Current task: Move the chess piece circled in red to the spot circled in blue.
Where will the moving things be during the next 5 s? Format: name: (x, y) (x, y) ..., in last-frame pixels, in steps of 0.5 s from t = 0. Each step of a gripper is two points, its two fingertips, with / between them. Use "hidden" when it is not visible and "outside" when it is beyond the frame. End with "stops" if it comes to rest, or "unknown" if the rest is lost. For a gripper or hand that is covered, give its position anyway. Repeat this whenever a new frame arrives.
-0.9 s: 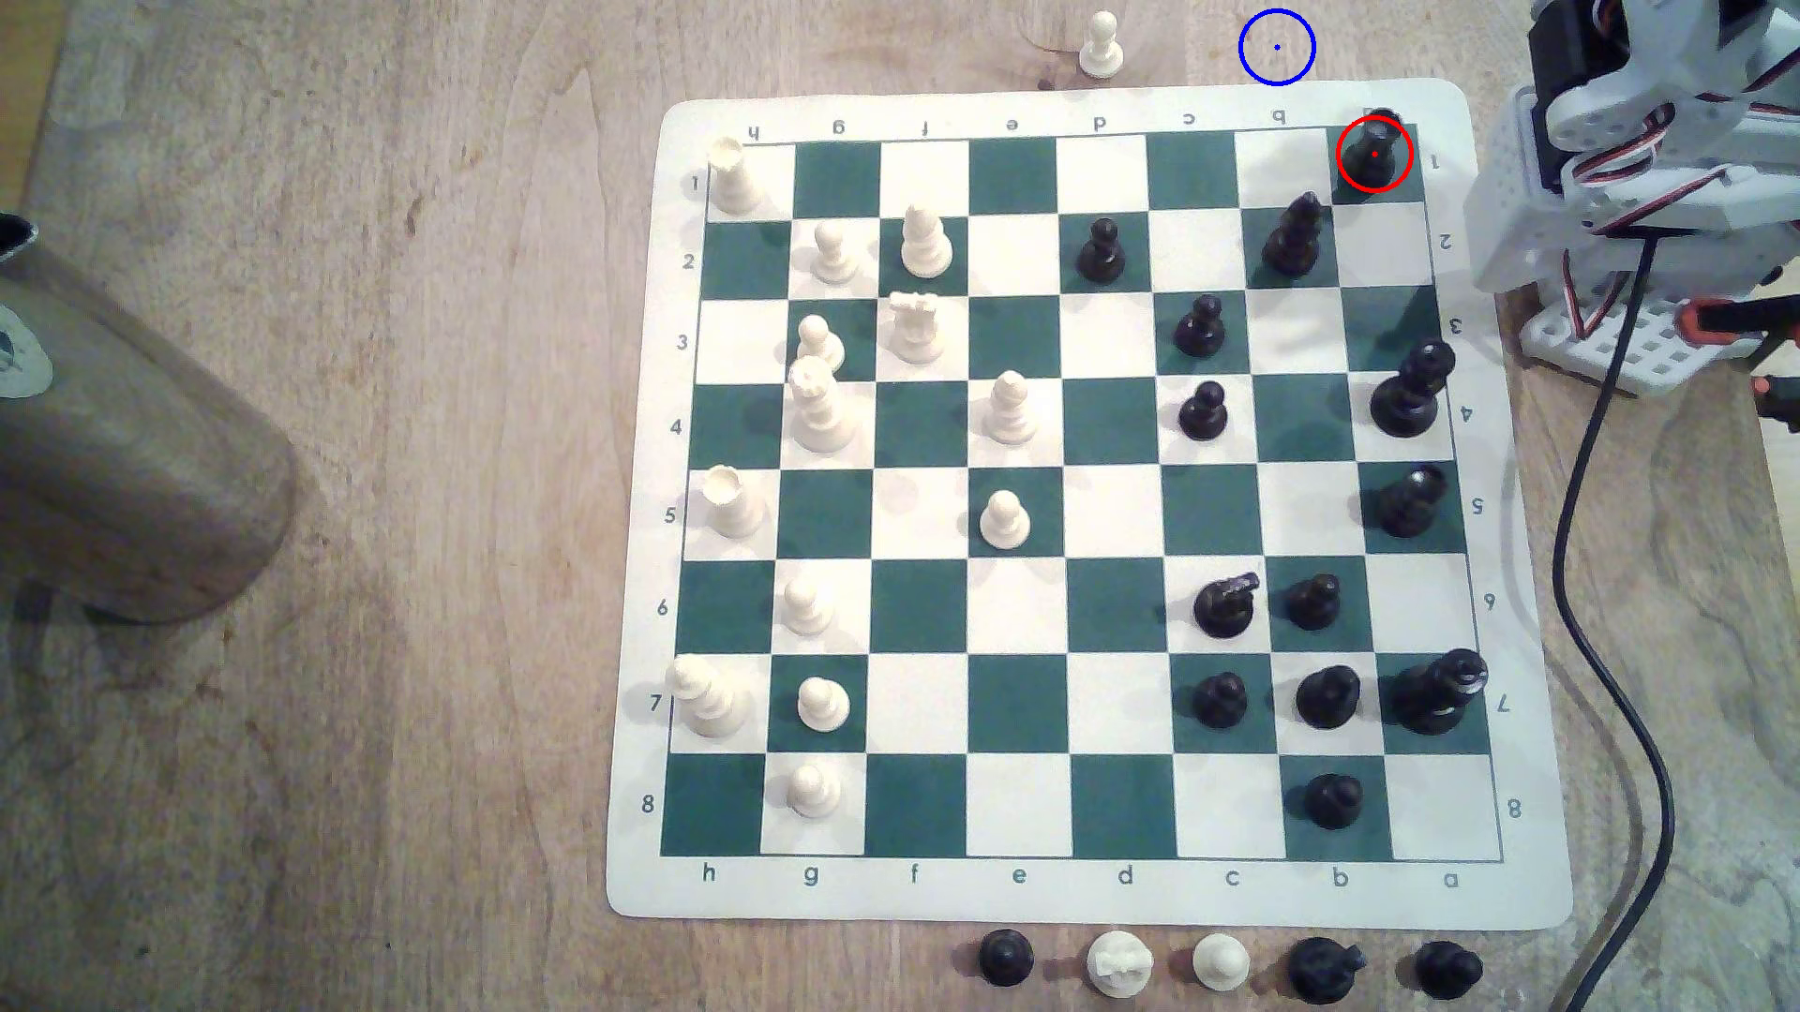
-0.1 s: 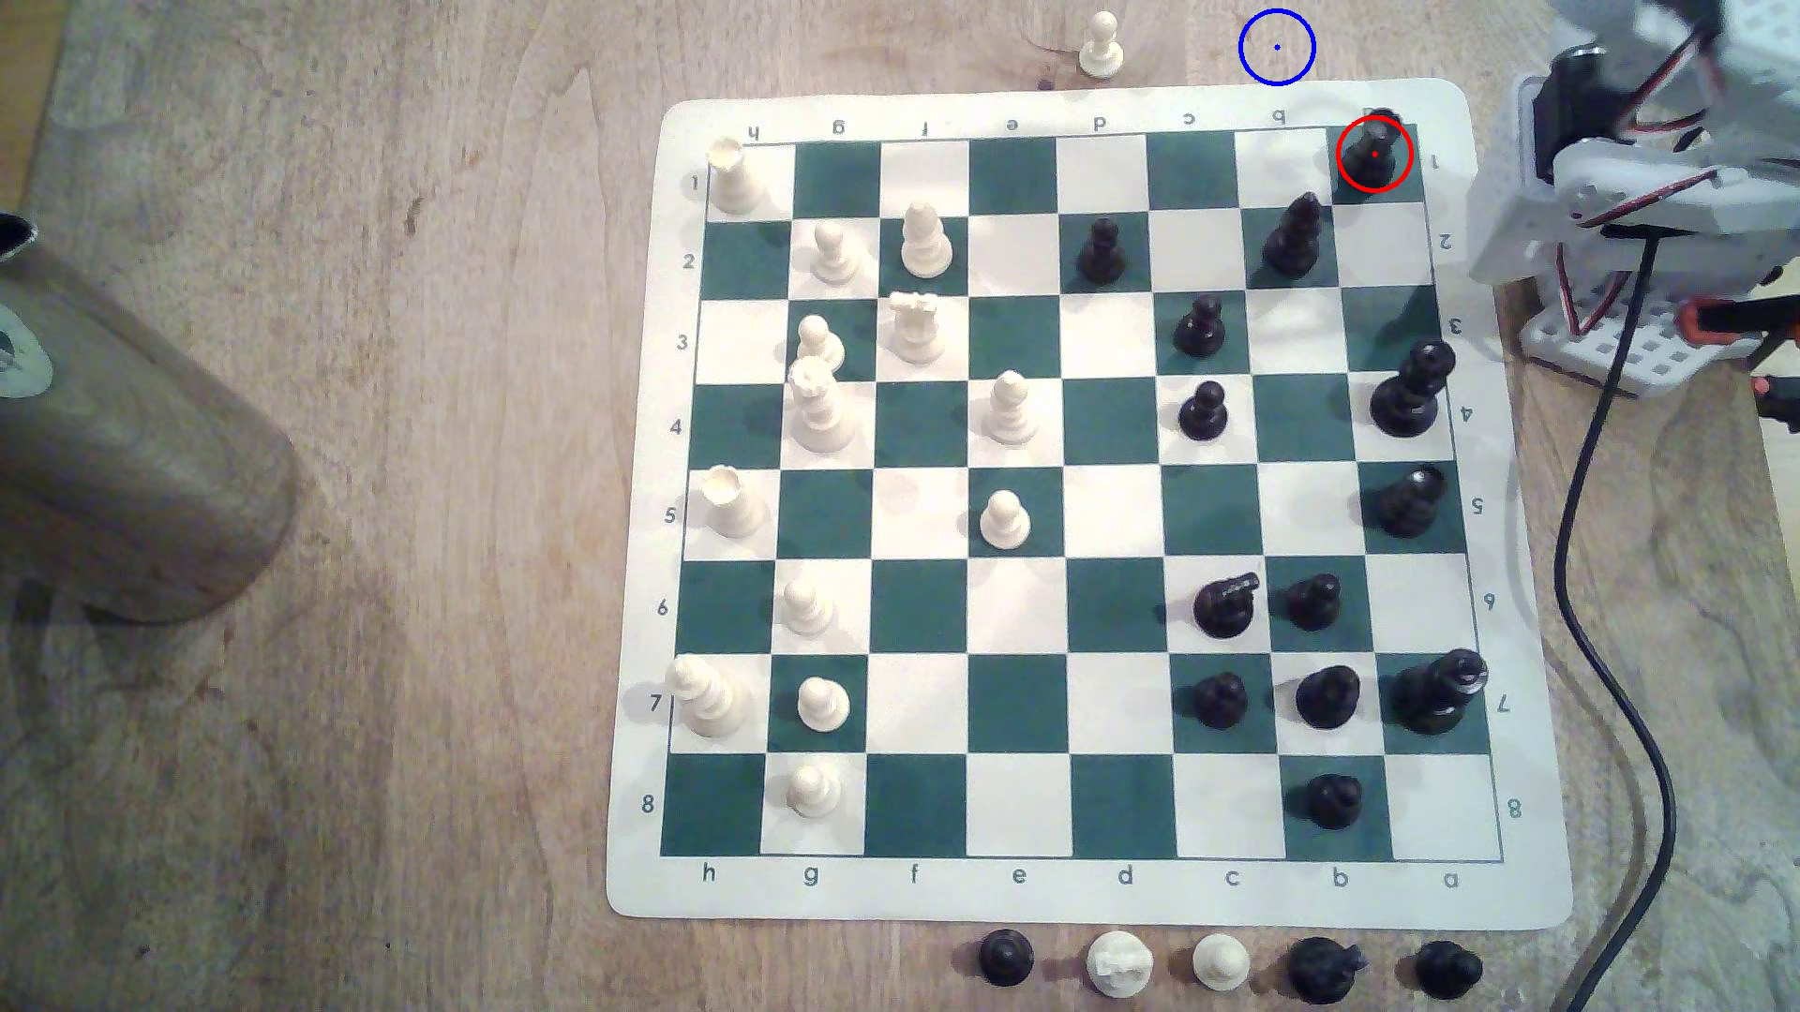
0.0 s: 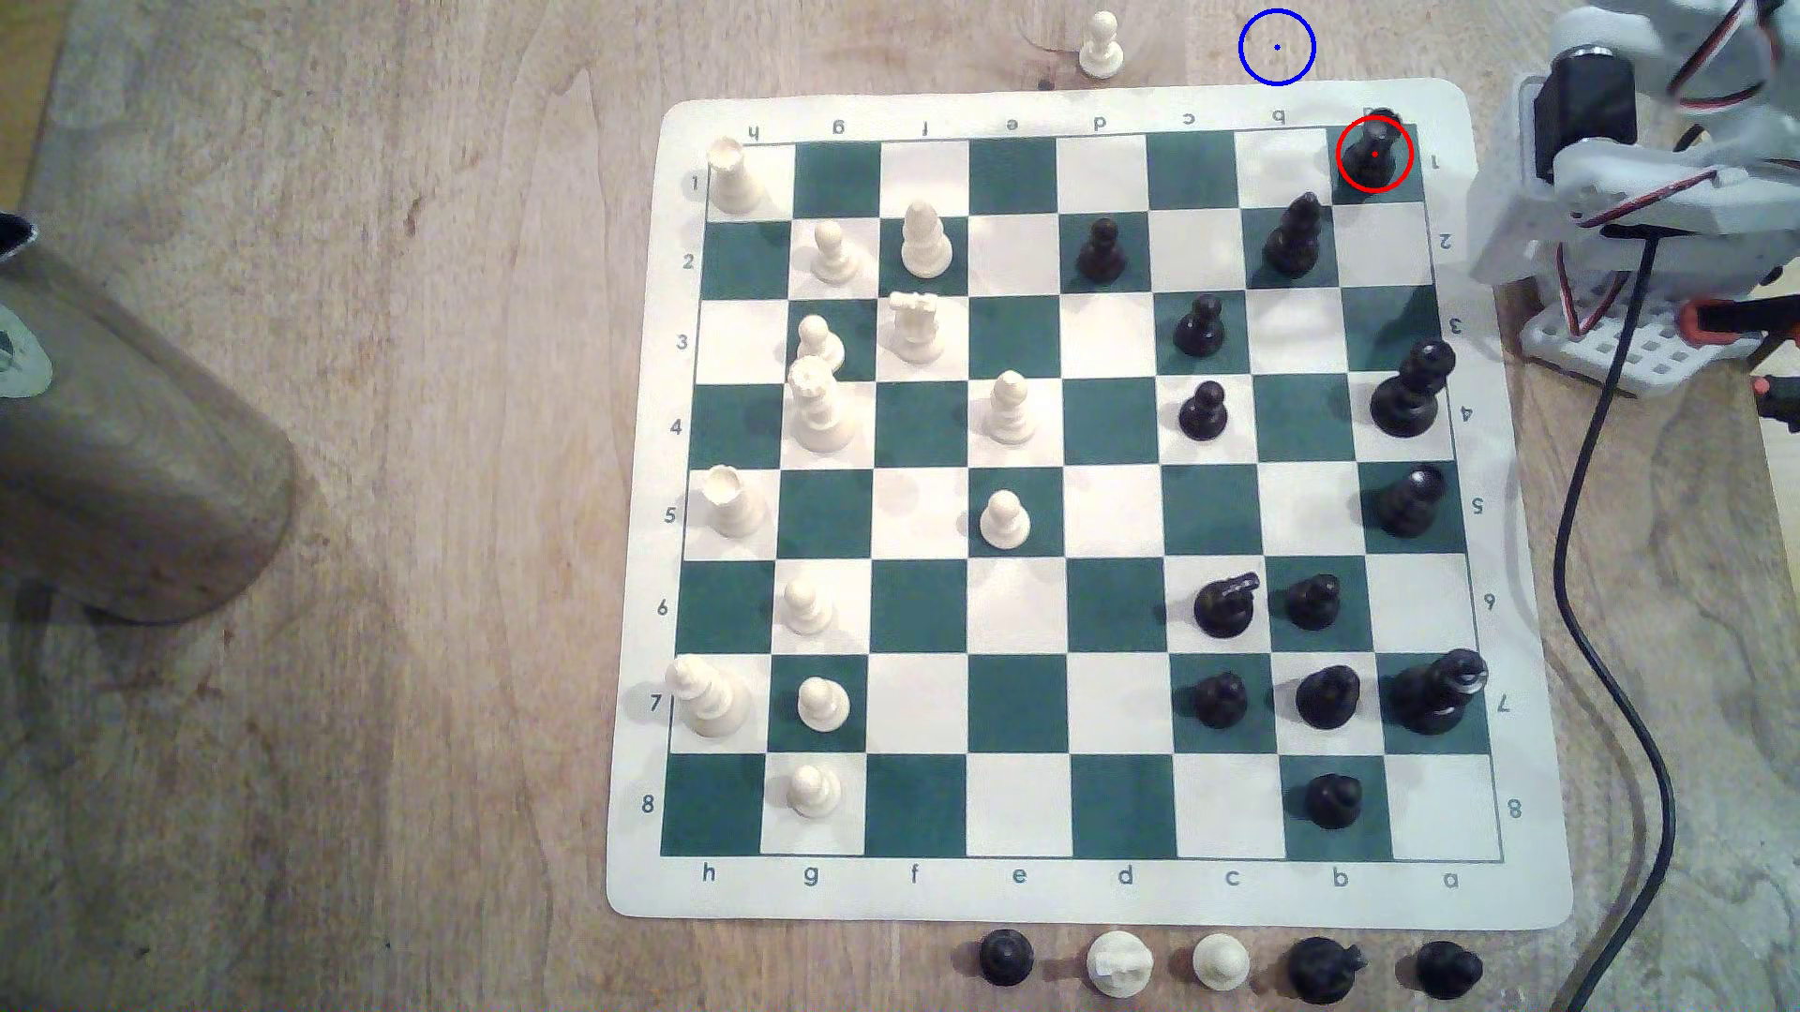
black chess pawn: (1372, 152) (1372, 152) (1372, 152) (1372, 152) (1372, 152) (1372, 152) (1372, 151) (1361, 137) (1320, 86) (1297, 65) (1274, 45)
gripper: outside outside (1379, 17)/(1380, 16) (1358, 68)/(1385, 52) (1368, 107)/(1405, 84) (1353, 139)/(1382, 117) (1346, 147)/(1369, 129) (1339, 149)/(1354, 137) (1297, 74)/(1312, 62) (1276, 50)/(1291, 39) (1254, 40)/(1269, 29)

